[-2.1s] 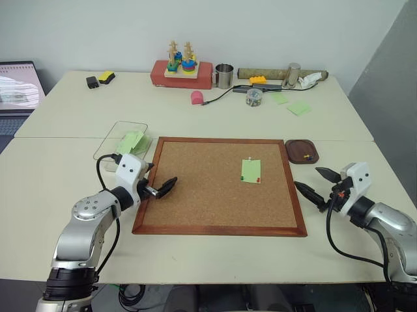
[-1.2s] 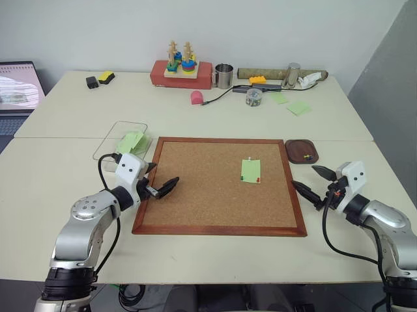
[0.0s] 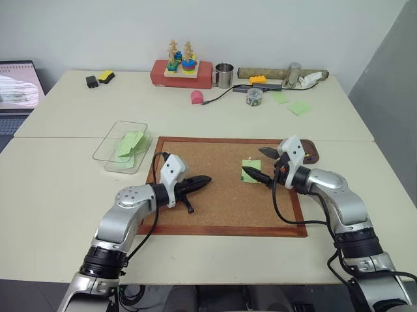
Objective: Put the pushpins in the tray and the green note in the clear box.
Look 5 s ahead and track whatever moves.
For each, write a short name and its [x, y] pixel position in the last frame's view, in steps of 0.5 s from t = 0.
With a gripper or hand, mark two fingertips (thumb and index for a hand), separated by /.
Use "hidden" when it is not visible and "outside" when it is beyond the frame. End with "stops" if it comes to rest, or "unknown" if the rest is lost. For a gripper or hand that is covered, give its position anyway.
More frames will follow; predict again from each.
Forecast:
white pushpin: [250, 159] [250, 159] [250, 159] [250, 159] hidden hidden hidden hidden hidden hidden [296, 145]
left gripper: [210, 177]/[212, 179] [211, 181]/[213, 183] [211, 182]/[213, 184] stops
right gripper: [258, 149]/[242, 166] [254, 152]/[240, 165] [250, 154]/[240, 163] [247, 156]/[240, 161] [248, 156]/[246, 158] [247, 148]/[245, 150] [287, 124]/[285, 126] [303, 139]/[301, 140] [303, 143]/[297, 145] [312, 135]/[290, 141] [293, 144]/[275, 158]

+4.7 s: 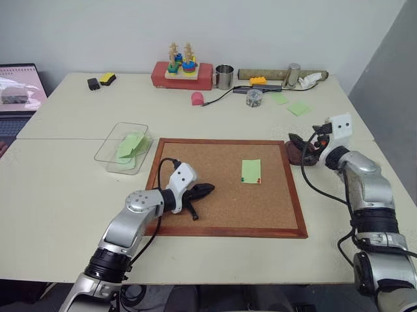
right gripper: [313, 126]/[289, 133] [280, 156]/[265, 175] [264, 170]/[251, 186] [258, 176]/[253, 182] [256, 175]/[255, 177] [255, 170]/[253, 172] [274, 159]/[272, 161] [293, 149]/[291, 150] [303, 145]/[298, 146] [308, 139]/[293, 142] [281, 150]/[265, 161]
human hand: [0, 144]/[5, 142] [0, 143]/[3, 141] [0, 141]/[3, 138] [8, 129]/[16, 125] [12, 122]/[24, 115] [0, 146]/[5, 144] [0, 145]/[4, 143] [0, 143]/[4, 143] [0, 143]/[5, 141] [1, 141]/[9, 138] [1, 141]/[9, 138]

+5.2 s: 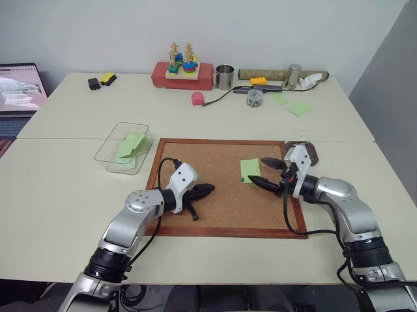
green note: [251, 171] [251, 171] [251, 171] [251, 172] [256, 154] [258, 154] [248, 155] [236, 156] [230, 155] [227, 155] [220, 161]
left gripper: [213, 185]/[215, 187] [213, 185]/[215, 187] [213, 186]/[214, 188] [212, 187]/[214, 189] [213, 187]/[215, 189] [207, 157]/[213, 160] [218, 154]/[224, 155] [231, 155]/[236, 155] [231, 157]/[235, 157] [231, 159]/[235, 159] [225, 162]/[229, 162]
right gripper: [261, 159]/[248, 175] [244, 169]/[233, 186] [239, 174]/[235, 180] [239, 176]/[237, 178] [244, 159]/[242, 162] [246, 162]/[245, 166] [237, 170]/[236, 173] [225, 175]/[225, 179] [220, 176]/[219, 179] [218, 174]/[217, 177] [217, 170]/[216, 173]

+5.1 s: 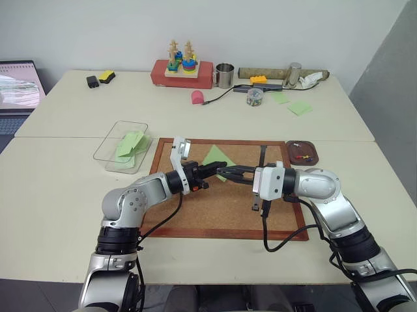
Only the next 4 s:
green note: [218, 162] [225, 160] [234, 156] [240, 154] [239, 154] [228, 146] [197, 130] [160, 136] [130, 140]
left gripper: [224, 163]/[227, 163] [232, 160]/[234, 161] [242, 156]/[244, 156] [248, 154]/[251, 155] [247, 153]/[249, 154] [235, 145]/[237, 146] [200, 128]/[204, 128] [147, 128]/[156, 126] [102, 127]/[119, 124]
right gripper: [217, 169]/[216, 172] [246, 159]/[245, 161] [281, 150]/[280, 152] [303, 146]/[299, 147] [311, 141]/[294, 141] [314, 127]/[290, 129] [289, 121]/[269, 133] [254, 121]/[237, 141] [227, 122]/[212, 147]

